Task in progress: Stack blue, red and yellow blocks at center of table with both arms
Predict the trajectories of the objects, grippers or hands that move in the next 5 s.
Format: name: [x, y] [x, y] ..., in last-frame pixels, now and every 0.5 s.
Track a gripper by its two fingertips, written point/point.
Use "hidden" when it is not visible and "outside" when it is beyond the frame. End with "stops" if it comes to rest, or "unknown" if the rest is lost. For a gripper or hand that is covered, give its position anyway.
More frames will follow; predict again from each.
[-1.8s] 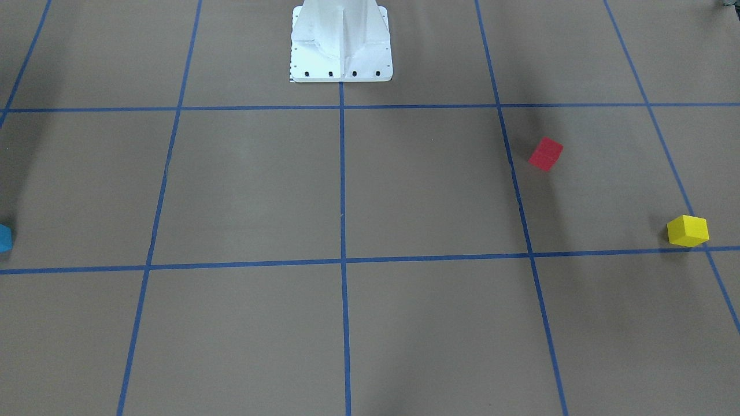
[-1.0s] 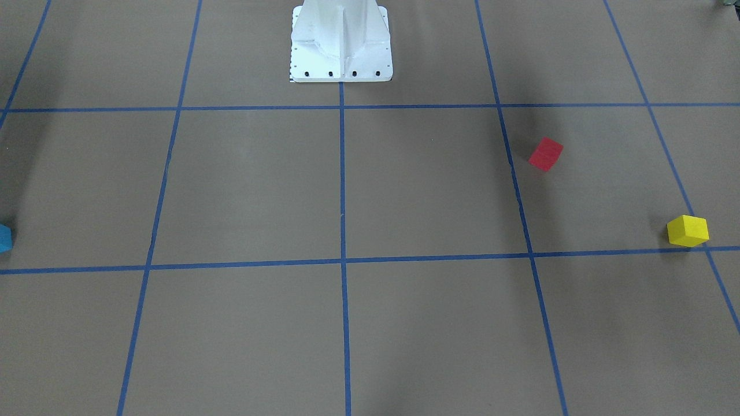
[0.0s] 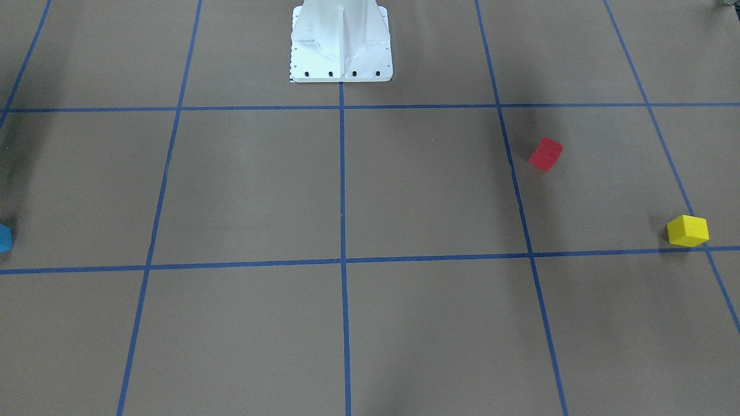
blue block: [1, 238] [1, 238] [2, 240] [6, 248] [21, 256] [150, 272] [280, 248] [328, 230] [346, 221] stops
robot's right gripper: outside outside [7, 235]/outside [10, 240]/outside [36, 253]/[9, 263] [165, 271]/[140, 277] [301, 249]/[276, 250] [357, 225]/[333, 225] [362, 220]/[339, 220] [366, 219]/[327, 219] [345, 237]/[300, 238]

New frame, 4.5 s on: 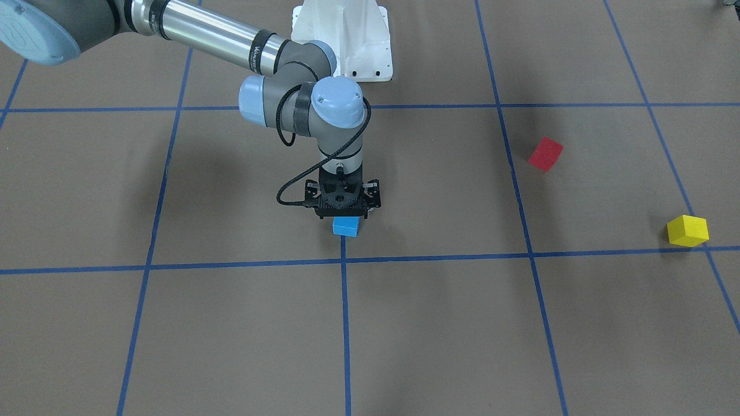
robot's left gripper: outside outside outside outside [668, 171]/[625, 148] [597, 157]/[560, 135] [562, 148]/[525, 129] [564, 156]/[529, 137] [563, 164]/[528, 146] [566, 169]/[533, 153] [558, 169]/[538, 159]
robot's right gripper: [366, 218]/[328, 219] [349, 235]/[304, 236] [248, 256]/[193, 262] [61, 256]/outside outside outside outside stops

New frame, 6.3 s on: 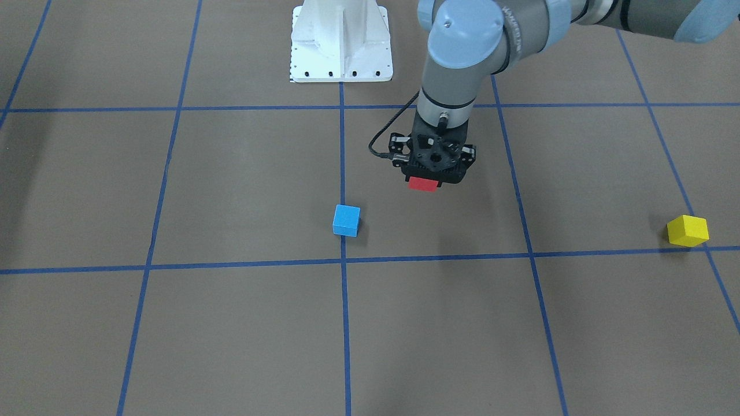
red block: [424, 177] [392, 189] [360, 202] [344, 209] [346, 210] [348, 211] [348, 211] [347, 211] [347, 209] [347, 209] hidden
robot's left gripper: [437, 185]/[409, 180] [371, 208]/[345, 204] [354, 218]/[330, 214] [353, 217]/[328, 213] [358, 223]/[333, 218] [360, 223]/[335, 219] [359, 223]/[335, 219] [358, 222]/[334, 218] [357, 222]/[333, 217] [357, 223]/[332, 217] [362, 224]/[319, 213]

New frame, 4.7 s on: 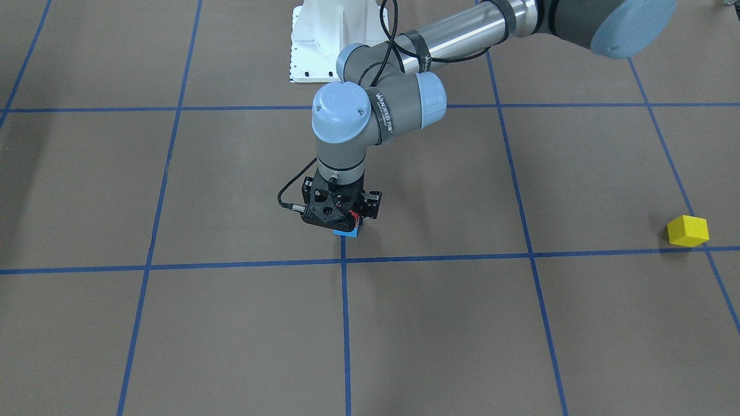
yellow block: [688, 231] [688, 231] [688, 231] [688, 231] [688, 231] [688, 231] [688, 231] [686, 233] [685, 234] [640, 242] [570, 253]
robot's left gripper: [359, 223]/[325, 215] [379, 227]/[334, 215] [549, 233]/[500, 212] [737, 212]/[685, 187] outside/[726, 203] outside/[701, 215] [718, 228]/[676, 221] [714, 236]/[673, 227] [697, 238]/[668, 232] [682, 256]/[656, 250] [607, 266]/[579, 262]

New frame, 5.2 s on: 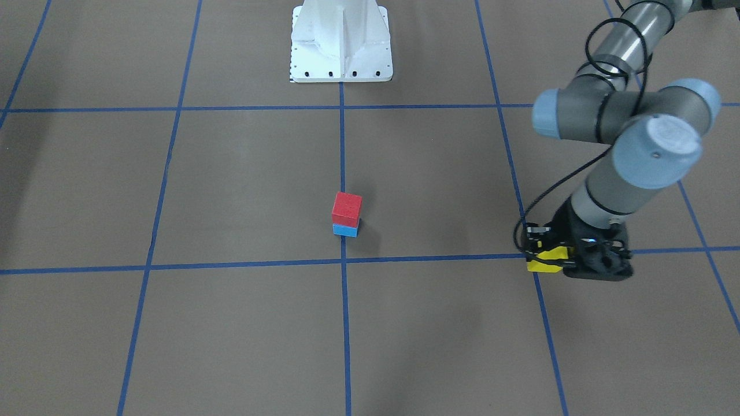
yellow block: [547, 257] [448, 226] [353, 196] [350, 196] stops
robot's left gripper: [558, 261]/[530, 258] [419, 226]/[391, 227] [366, 201]/[339, 201] [361, 200]/[335, 198] [362, 203]/[336, 199] [358, 209]/[332, 205] [361, 210]/[332, 206] [368, 207]/[322, 200] [395, 188]/[343, 181] [558, 176]/[503, 162] outside/[702, 145]

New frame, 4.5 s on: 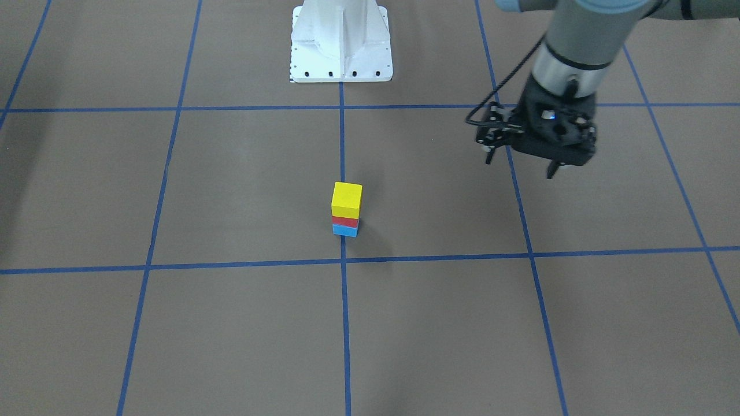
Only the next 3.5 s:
robot's left gripper: [543, 176]/[487, 162] outside/[691, 147] outside outside stops

